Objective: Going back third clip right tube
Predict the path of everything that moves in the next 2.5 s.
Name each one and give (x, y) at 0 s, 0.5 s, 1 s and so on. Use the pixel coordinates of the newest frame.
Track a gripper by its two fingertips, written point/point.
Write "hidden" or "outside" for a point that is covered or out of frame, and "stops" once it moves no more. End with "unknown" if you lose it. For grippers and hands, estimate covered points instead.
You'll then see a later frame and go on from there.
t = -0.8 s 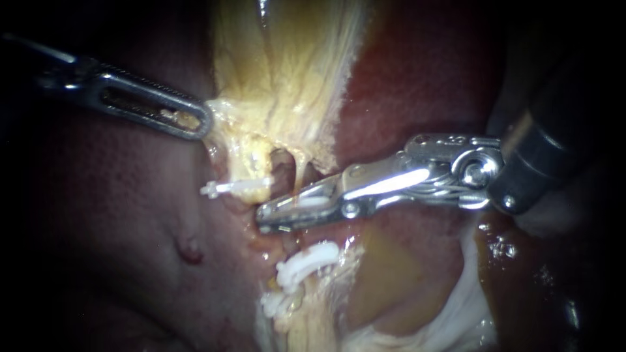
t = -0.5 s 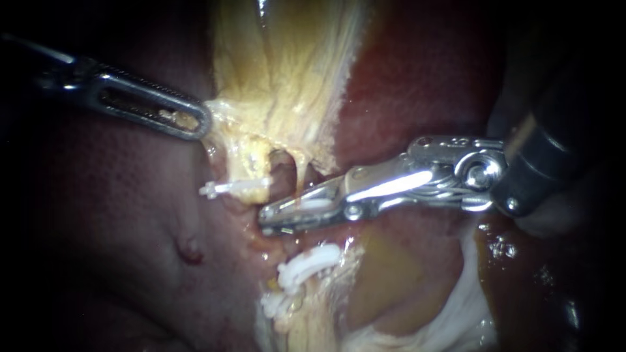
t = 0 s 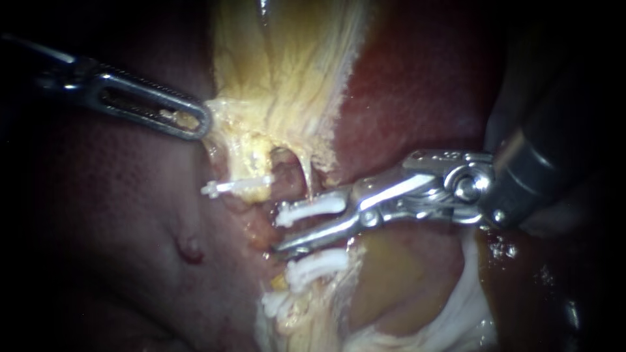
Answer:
white surgical clip: (310, 209) (303, 193) (302, 193) (311, 193) (323, 192) (332, 192)
yellow gallbladder: (284, 83) (284, 82) (284, 82) (288, 84) (297, 87) (304, 88)
white surgical clip: (237, 186) (237, 185) (237, 184) (247, 190) (268, 199) (288, 206)
left gripper: (209, 126)/(211, 119) (208, 126)/(210, 119) (208, 126)/(210, 119) (219, 132)/(221, 125) (246, 141)/(248, 134) (275, 148)/(277, 141)
right gripper: (284, 203)/(274, 252) (310, 177)/(295, 236) (345, 175)/(340, 239) (371, 169)/(370, 233) (385, 165)/(387, 230) (386, 167)/(387, 231)

